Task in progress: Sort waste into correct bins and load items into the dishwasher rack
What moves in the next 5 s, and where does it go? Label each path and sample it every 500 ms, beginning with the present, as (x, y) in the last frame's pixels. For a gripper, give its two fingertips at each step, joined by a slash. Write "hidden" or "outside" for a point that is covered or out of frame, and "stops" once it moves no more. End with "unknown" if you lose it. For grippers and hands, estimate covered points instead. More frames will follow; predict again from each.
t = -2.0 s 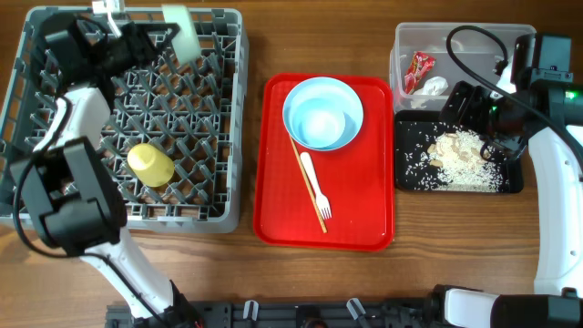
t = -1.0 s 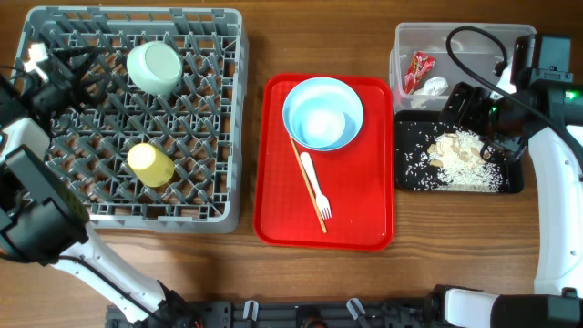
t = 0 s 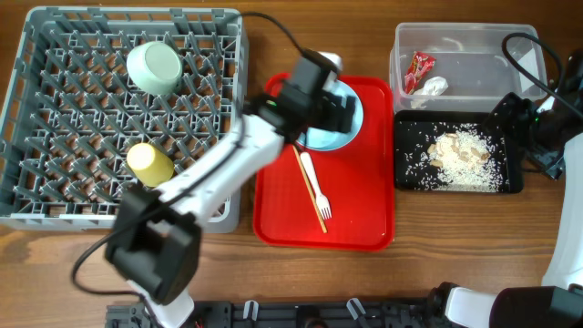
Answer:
light blue bowl: (322, 119) (322, 119) (286, 106) (213, 68) (189, 88) (193, 89) (185, 104) (173, 116) hidden (173, 116) (173, 116)
wooden chopstick: (308, 184) (308, 184) (307, 186) (307, 186) (307, 186) (307, 186) (307, 186) (307, 186) (307, 186) (304, 187) (295, 192)
robot's left gripper: (312, 100)/(353, 109) (335, 134)/(339, 135) (328, 114)/(328, 114) (225, 59)/(225, 59) (186, 72)/(186, 72) (188, 73)/(188, 73) (160, 91)/(162, 85) (118, 95)/(129, 73) (246, 144)/(288, 133) (279, 196)/(315, 189) (294, 194)/(297, 194)

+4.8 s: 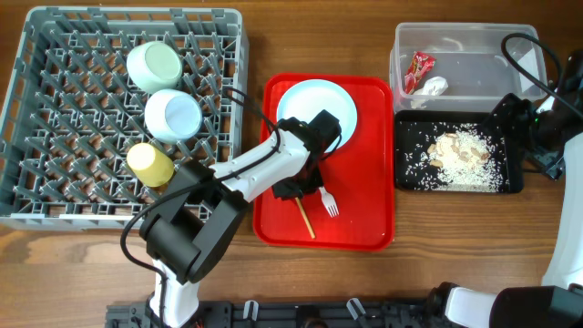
light blue plate: (316, 116) (316, 116) (316, 116) (316, 116) (316, 116) (316, 116) (316, 116) (318, 113) (317, 107) (313, 99) (310, 106)
wooden chopstick: (295, 191) (294, 192) (262, 152) (227, 111) (220, 114) (222, 127) stops
robot's left gripper: (289, 195)/(302, 193) (296, 194)/(296, 194) (278, 152)/(278, 152) (216, 115)/(216, 115) (216, 114)/(227, 115) (221, 107)/(247, 110) (304, 171)/(327, 168) (317, 203)/(340, 201) (327, 202)/(329, 202) (308, 182)/(308, 182) (214, 112)/(214, 112)

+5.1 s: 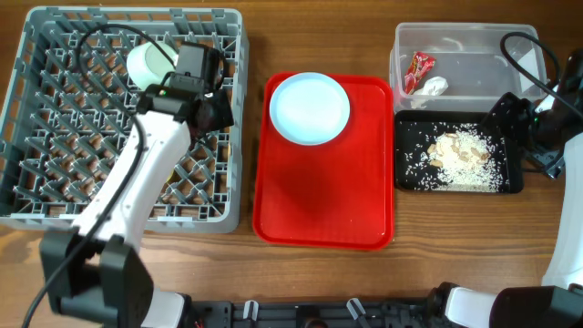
light blue plate: (309, 108) (309, 108) (301, 117) (293, 125) (298, 117) (297, 104) (255, 88) (217, 86) (198, 97) stops
robot's left gripper: (212, 115)/(213, 115) (208, 120)/(225, 118) (301, 105)/(323, 113) (319, 146)/(326, 150) (335, 155)/(335, 155) (318, 91)/(318, 91) (236, 52)/(236, 52) (210, 61)/(232, 52) (174, 61)/(204, 53) (160, 145)/(208, 132) (156, 172)/(208, 173)
robot's right gripper: (486, 124)/(530, 156) (486, 124)/(530, 157) (486, 124)/(530, 157) (486, 125)/(530, 157) (486, 125)/(530, 157) (486, 125)/(530, 157) (486, 126)/(529, 158) (486, 126)/(529, 158) (466, 111)/(507, 137) (388, 105)/(432, 108) (417, 154)/(467, 157)

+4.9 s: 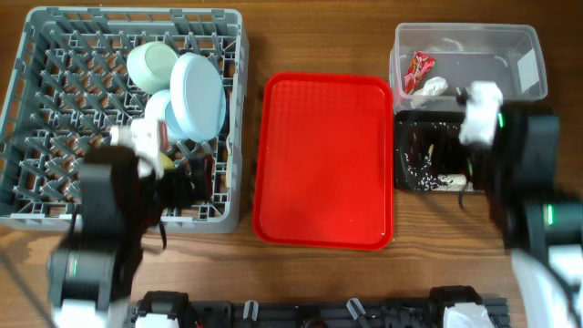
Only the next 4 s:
robot's left gripper: (159, 160)/(209, 157) (151, 180)/(205, 184) (151, 180)/(205, 184) (152, 180)/(205, 184) (152, 180)/(205, 184) (152, 180)/(205, 184) (152, 178)/(203, 180) (166, 171)/(214, 178) (166, 171)/(214, 178)
robot's right gripper: (407, 133)/(457, 133) (424, 182)/(476, 187) (426, 177)/(478, 178) (421, 161)/(473, 155) (403, 172)/(452, 162) stops

